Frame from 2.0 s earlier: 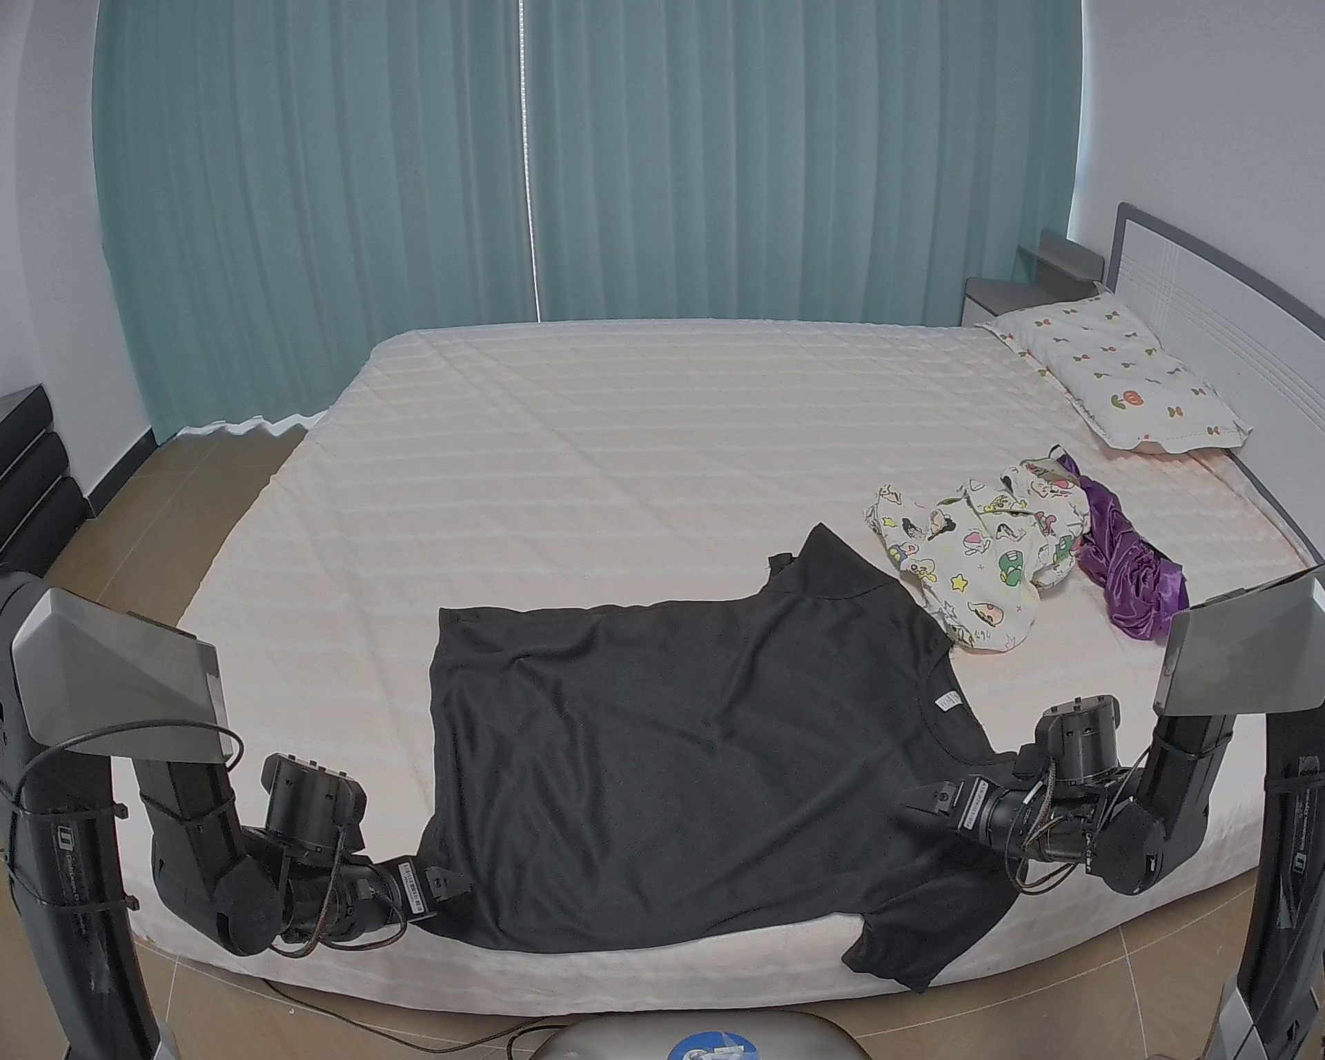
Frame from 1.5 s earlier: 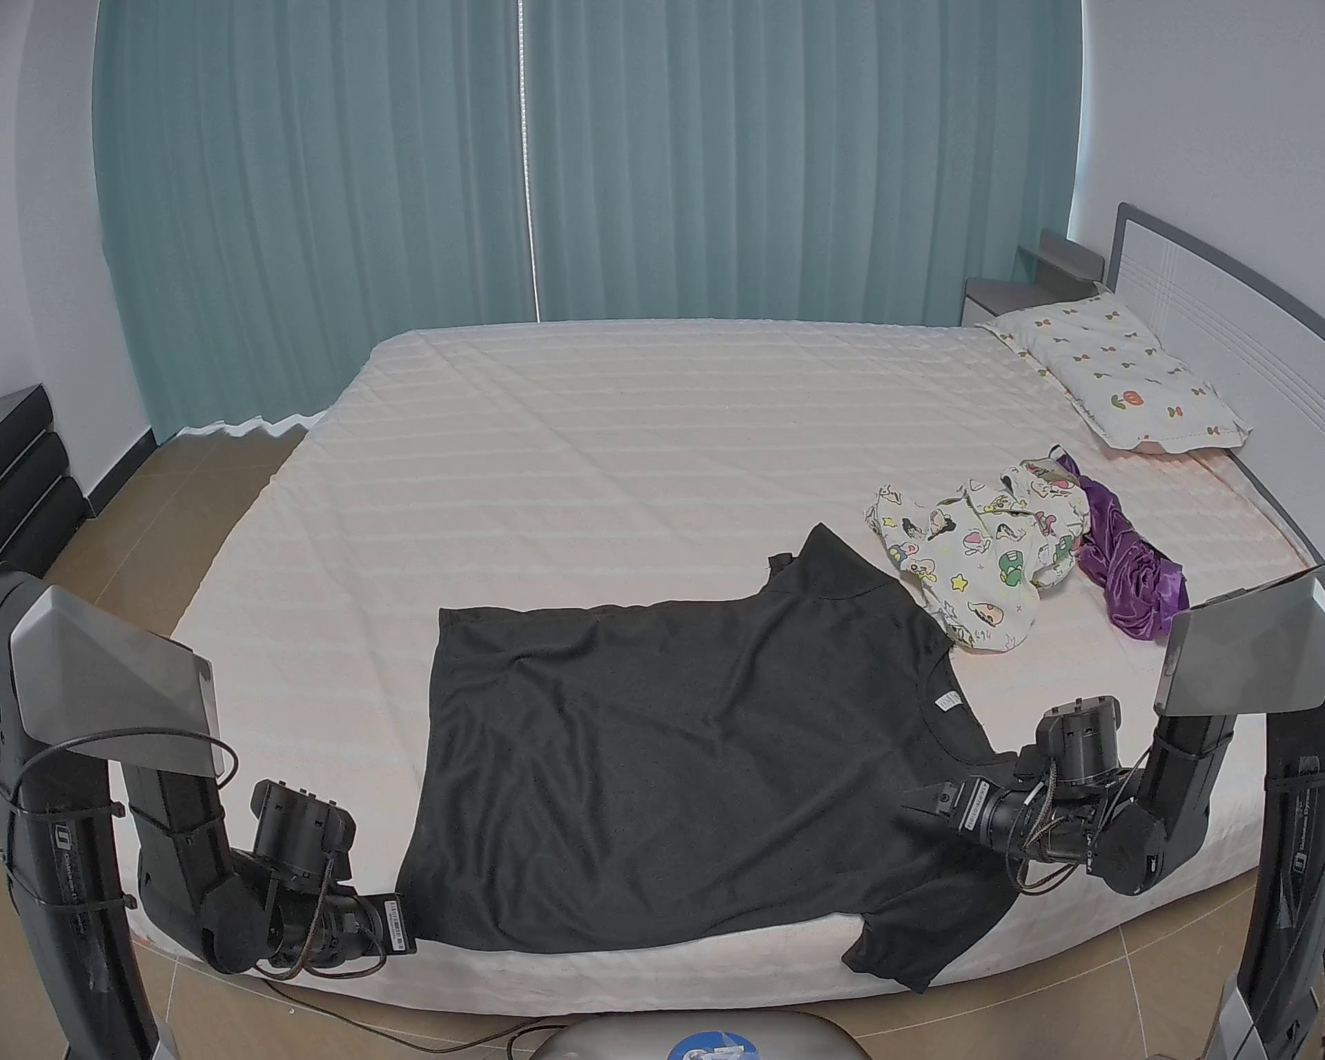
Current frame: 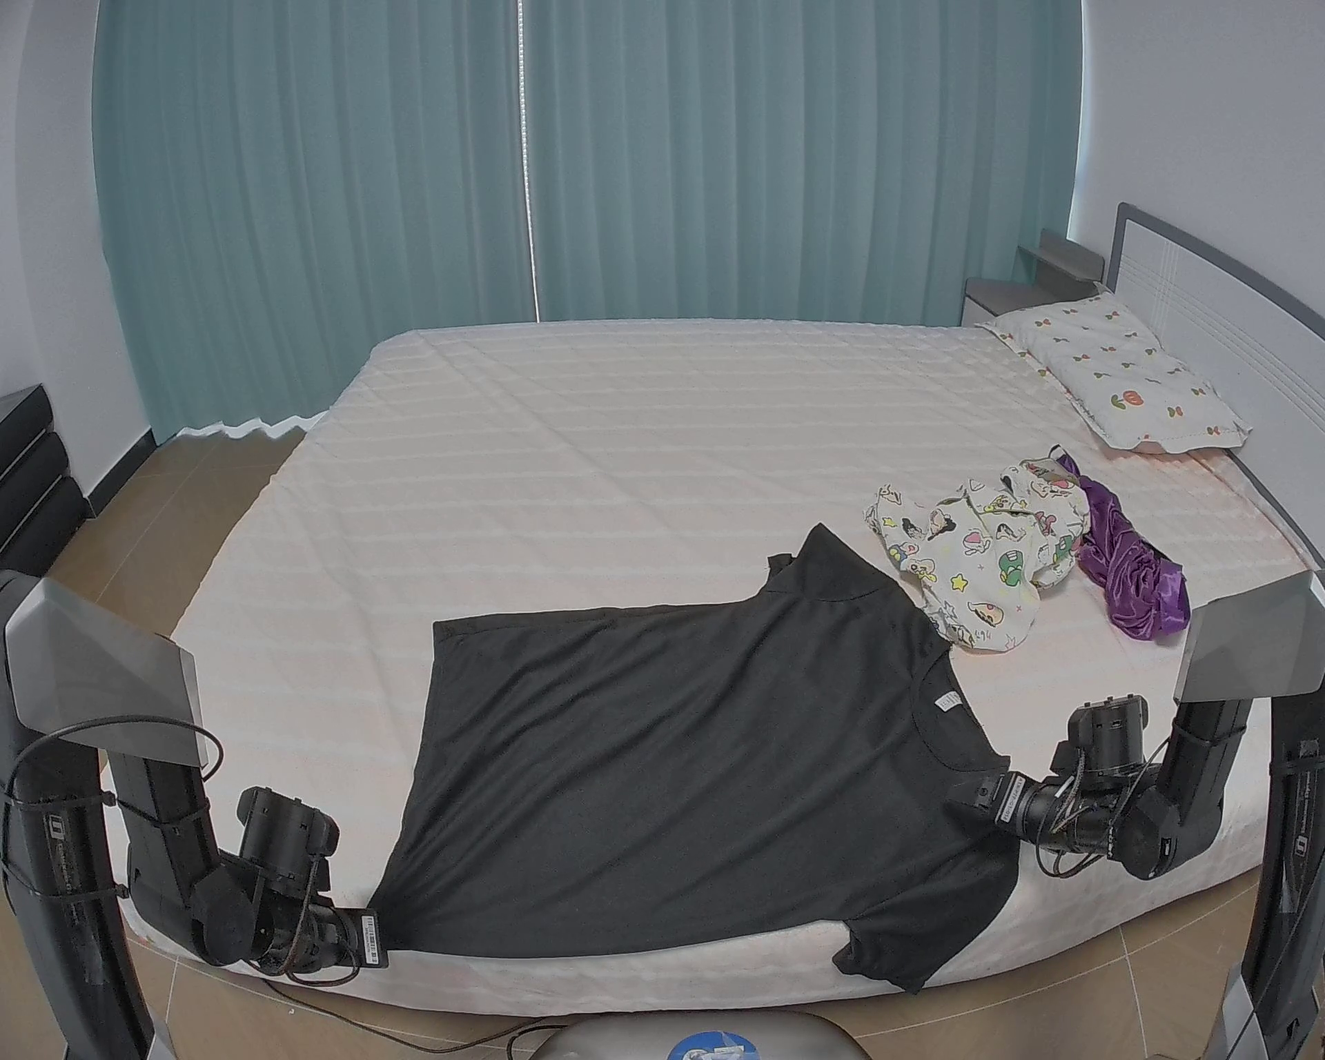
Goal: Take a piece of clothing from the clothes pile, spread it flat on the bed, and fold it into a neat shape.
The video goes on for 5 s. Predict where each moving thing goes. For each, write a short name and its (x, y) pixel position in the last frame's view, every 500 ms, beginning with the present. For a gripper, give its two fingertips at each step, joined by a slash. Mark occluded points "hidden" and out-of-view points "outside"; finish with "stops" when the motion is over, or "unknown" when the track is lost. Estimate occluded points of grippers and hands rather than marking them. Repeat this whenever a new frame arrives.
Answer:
robot's left gripper: (363, 940)/(369, 940) (365, 941)/(370, 941) (365, 939)/(370, 940) (366, 938)/(372, 938) (330, 898)/(413, 883) (365, 844)/(426, 789) (368, 847)/(429, 792) (357, 888)/(436, 868) (368, 919)/(454, 922) (375, 928)/(461, 933) (377, 918)/(464, 926)
robot's right gripper: (958, 786)/(1018, 817) (975, 784)/(1034, 813) (1009, 834)/(1013, 835) (1010, 835)/(1038, 841) (990, 760)/(1046, 801) (993, 711)/(1042, 760) (990, 719)/(1040, 767) (988, 726)/(1039, 773) stops

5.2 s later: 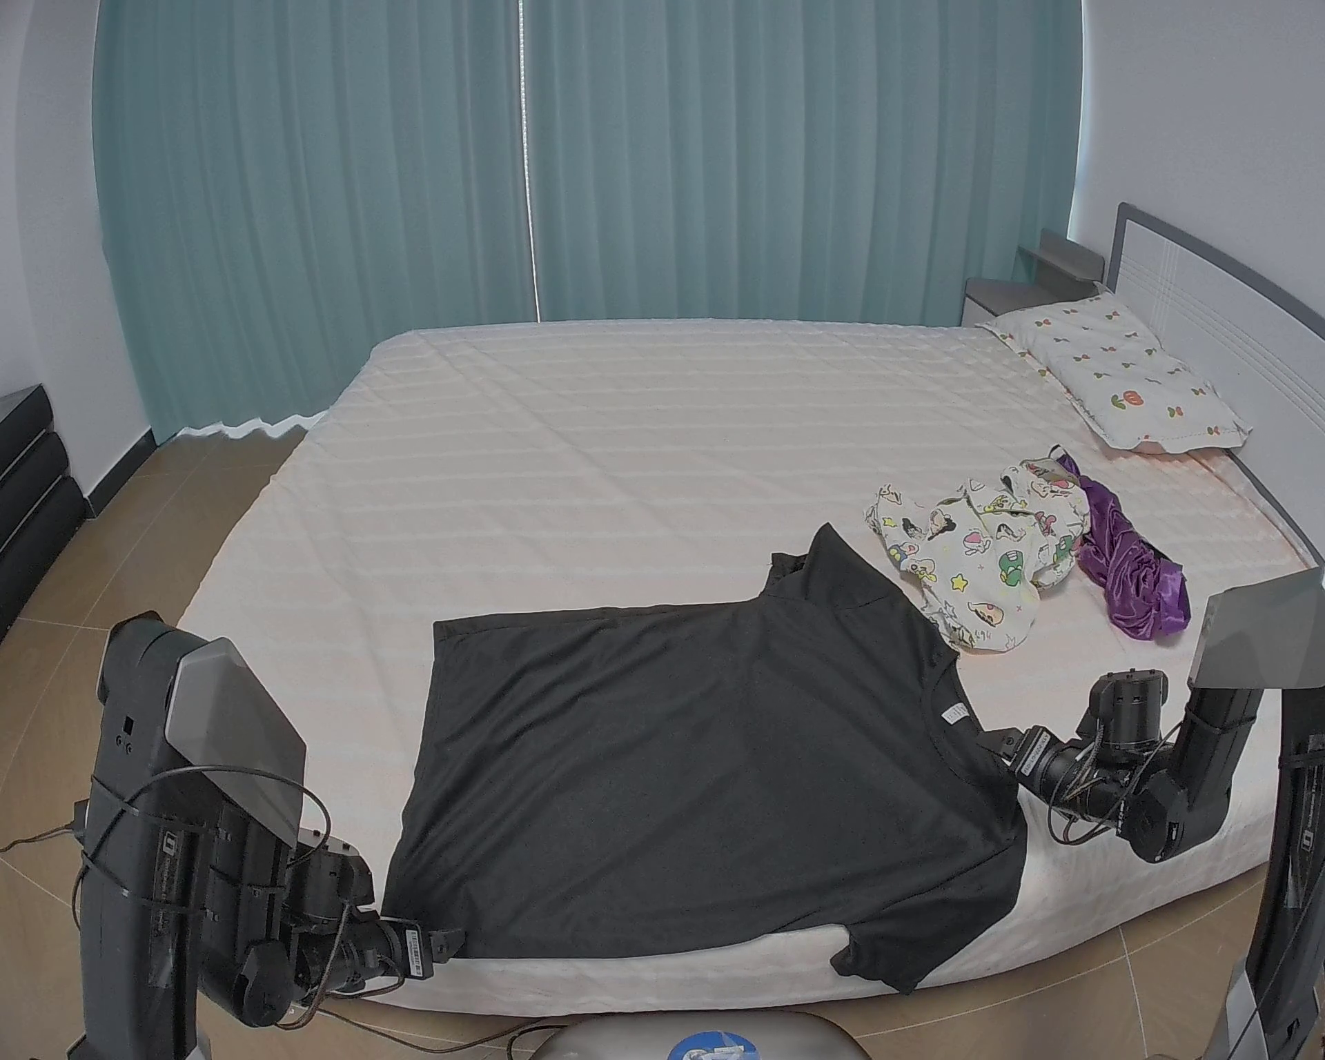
black T-shirt: (714, 768) (714, 766) (719, 761) (722, 757) (720, 752) (718, 745) (716, 737) stops
robot's left gripper: (382, 929)/(455, 937) (403, 928)/(408, 929) (404, 847)/(408, 845) (415, 816)/(419, 813) (408, 787)/(411, 783) stops
robot's right gripper: (984, 735)/(1037, 778) (980, 743)/(1034, 784) (972, 782)/(1032, 815) (973, 797)/(1036, 826) (1001, 809)/(1008, 812) (1007, 745)/(1011, 747) (979, 670)/(997, 683) (975, 707)/(1026, 750) (952, 761)/(1009, 789) (983, 739)/(986, 741) (959, 738)/(1014, 766)

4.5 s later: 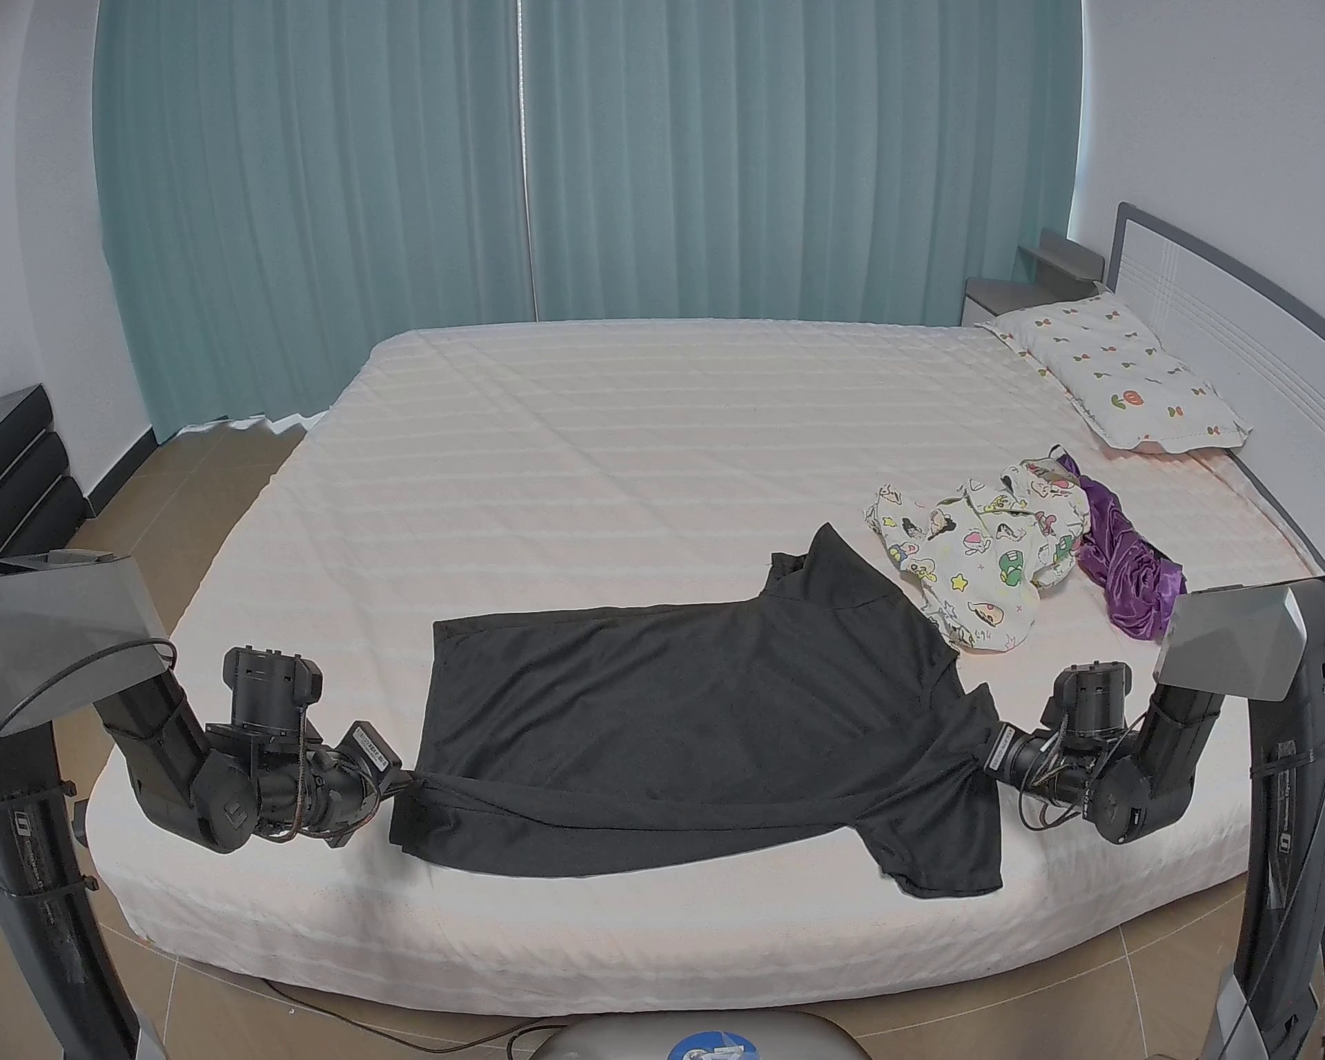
black T-shirt: (714, 731) (714, 729) (714, 729) (714, 729) (714, 729) (719, 728) (725, 725) (727, 734) (724, 757) (723, 768) (725, 753)
robot's left gripper: (405, 781)/(408, 777) (406, 782)/(409, 778) (406, 781)/(409, 777) (406, 781)/(409, 777) (405, 782)/(408, 778) (386, 775)/(389, 771) (353, 768)/(356, 764) (333, 822)/(337, 819) (331, 898)/(335, 896) (325, 918)/(330, 917) (329, 809)/(333, 806)
robot's right gripper: (983, 739)/(986, 741) (959, 738)/(1014, 766) (937, 812)/(1001, 831) (958, 843)/(979, 849) (970, 842)/(974, 843) (1012, 820)/(1016, 822) (1068, 784)/(1071, 786) (1092, 822)/(1096, 824) (1106, 863)/(1110, 864) (1111, 879)/(1114, 880) (1101, 769)/(1105, 771)

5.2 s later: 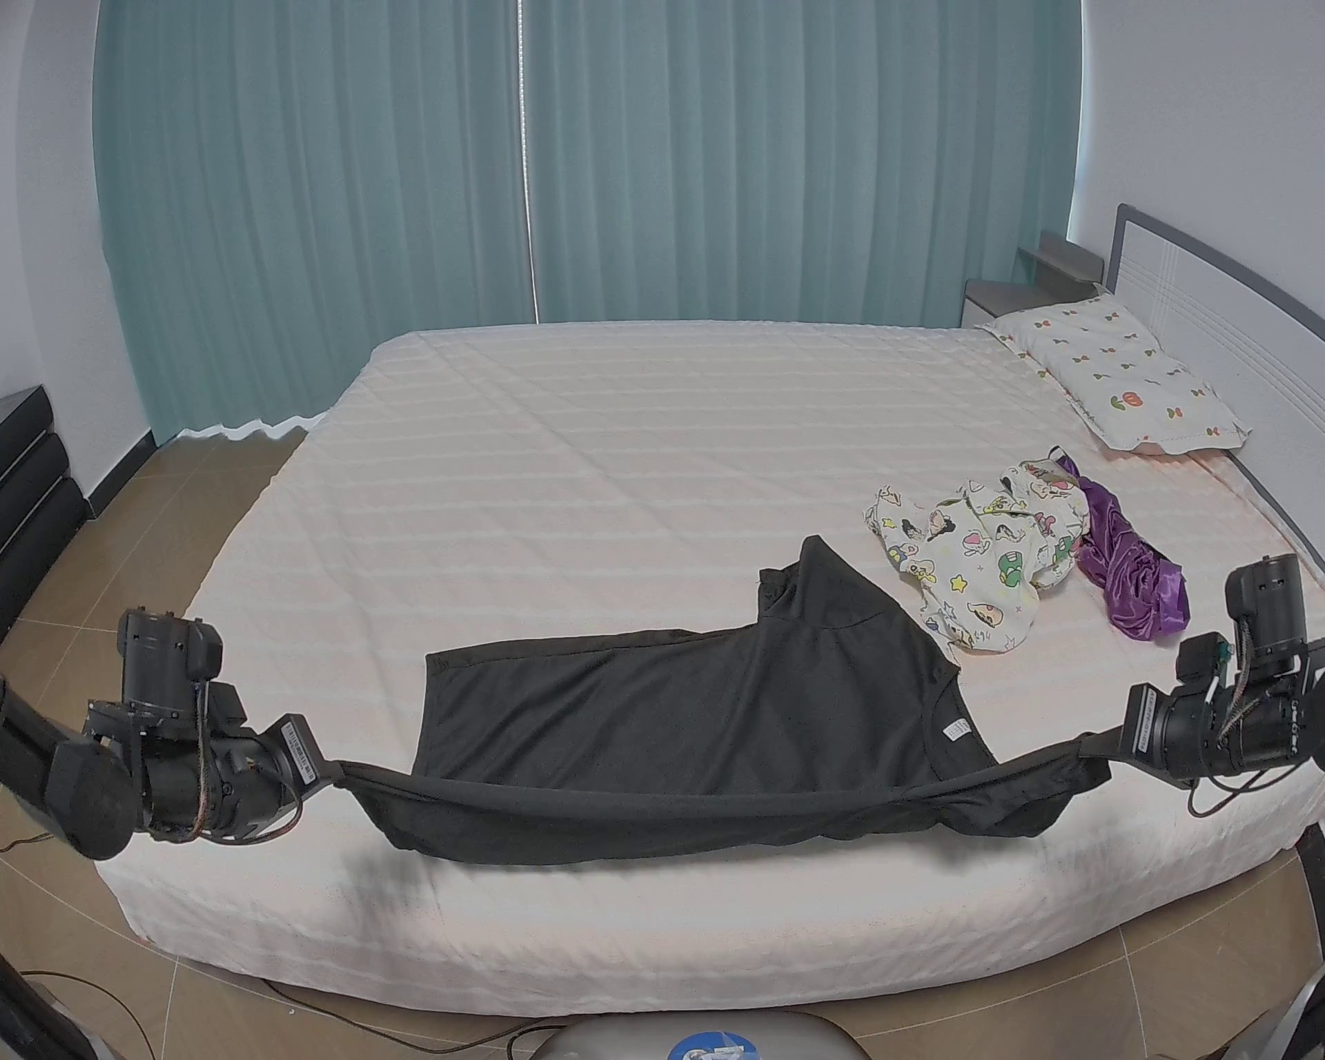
robot's left gripper: (337, 769)/(342, 766) (371, 757)/(375, 754) (393, 752)/(397, 749) (403, 754)/(422, 738) (409, 775)/(459, 704) stops
robot's right gripper: (1083, 739)/(1087, 741) (1036, 713)/(1039, 715) (999, 703)/(1003, 704) (982, 715)/(987, 719) (952, 660)/(1000, 731) (931, 707)/(981, 774) (927, 697)/(974, 762) (926, 712)/(976, 772) (927, 715)/(977, 771) (944, 734)/(963, 755) (959, 744)/(961, 747)

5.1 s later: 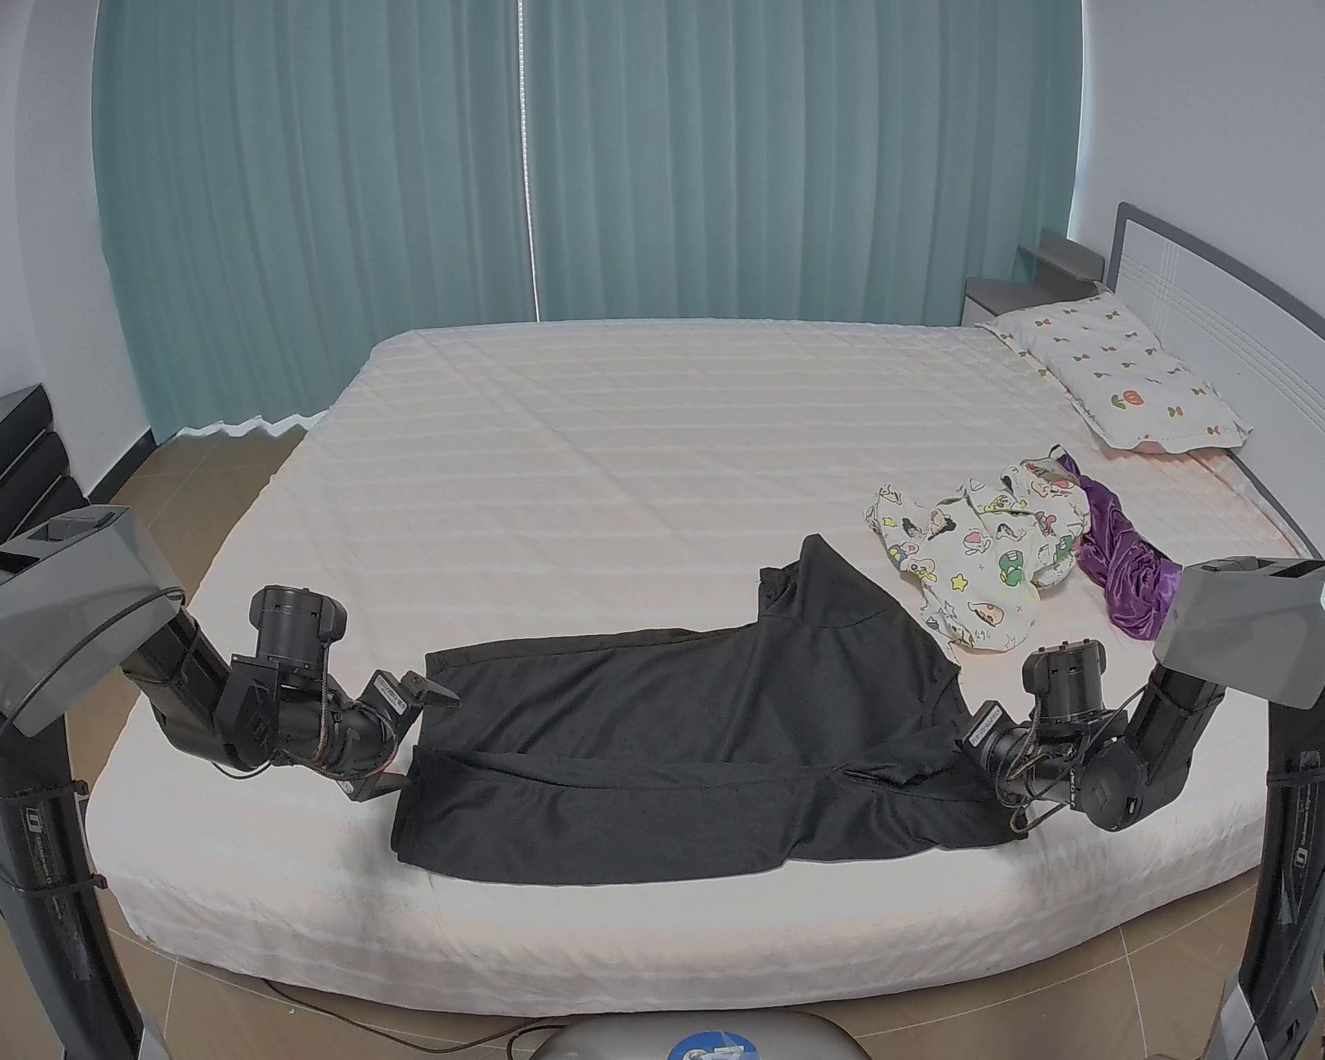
robot's right gripper: (959, 742)/(962, 746) (920, 706)/(965, 771) (911, 708)/(959, 769) (932, 733)/(942, 746) (942, 733)/(945, 736) (955, 719)/(957, 723) (967, 736)/(970, 739) (961, 790)/(969, 795) (934, 782)/(1002, 818) (949, 748)/(1010, 791) (965, 759)/(981, 772)

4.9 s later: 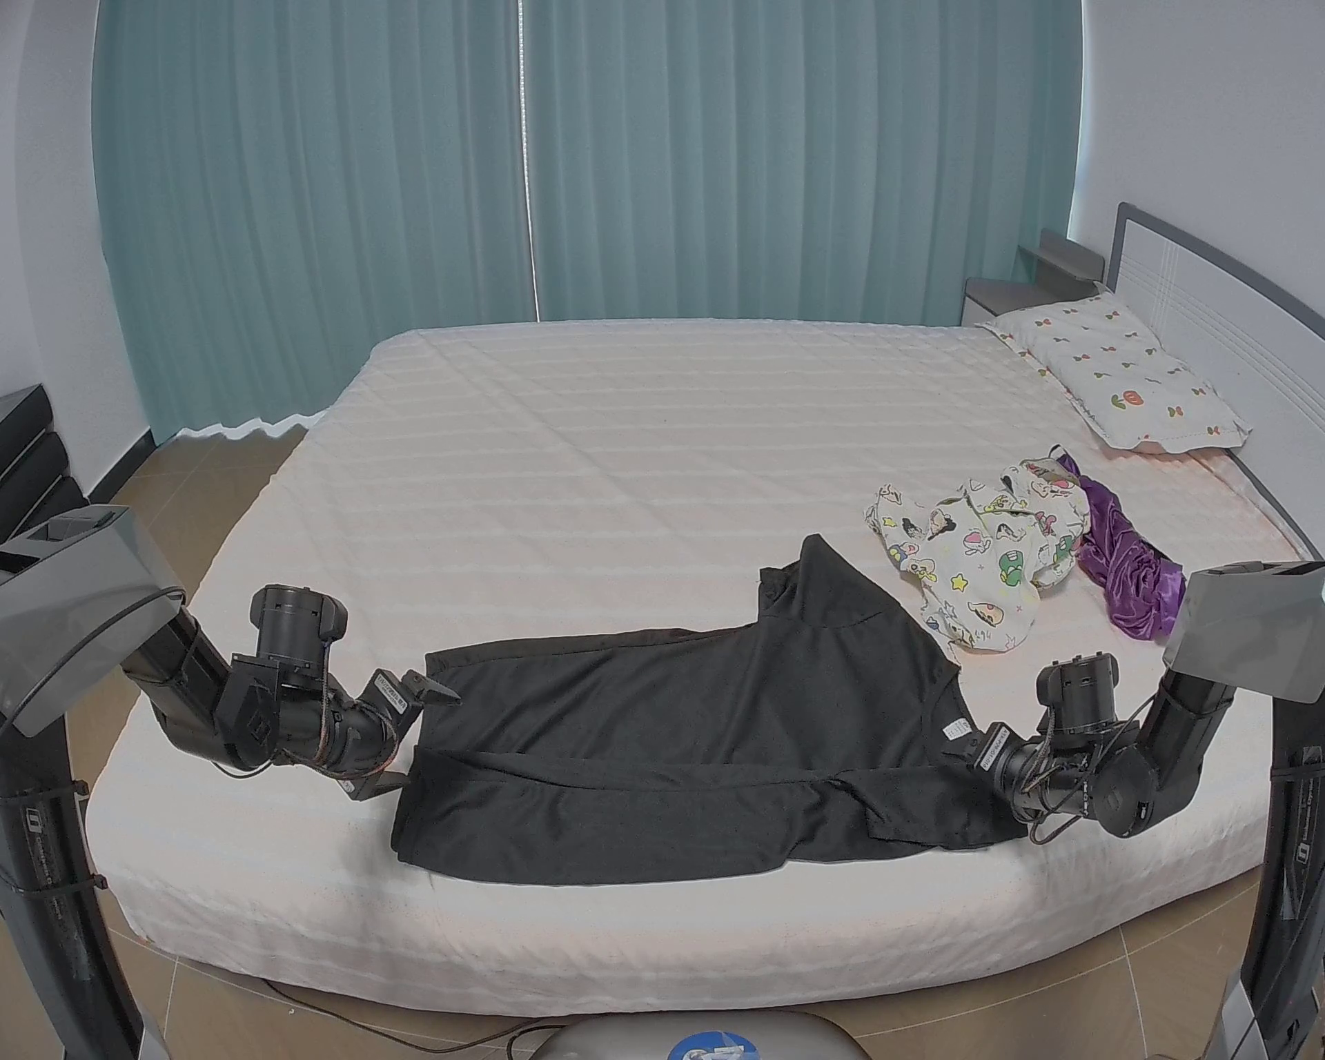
robot's left gripper: (410, 776)/(458, 701) (410, 778)/(459, 703) (410, 778)/(458, 703) (405, 761)/(463, 697) (416, 772)/(481, 717) (437, 756)/(443, 752) (425, 754)/(428, 751) (394, 743)/(398, 740) (378, 750)/(382, 747) (365, 756)/(369, 752) (362, 792)/(366, 788)
robot's right gripper: (954, 748)/(991, 779) (983, 762)/(986, 764) (994, 752)/(997, 754) (991, 756)/(994, 758) (989, 758)/(992, 761) (988, 759)/(991, 762) (990, 742)/(993, 744) (996, 732)/(999, 735) (1008, 706)/(1011, 709) (1026, 662)/(1029, 666) (1026, 640)/(1028, 644)

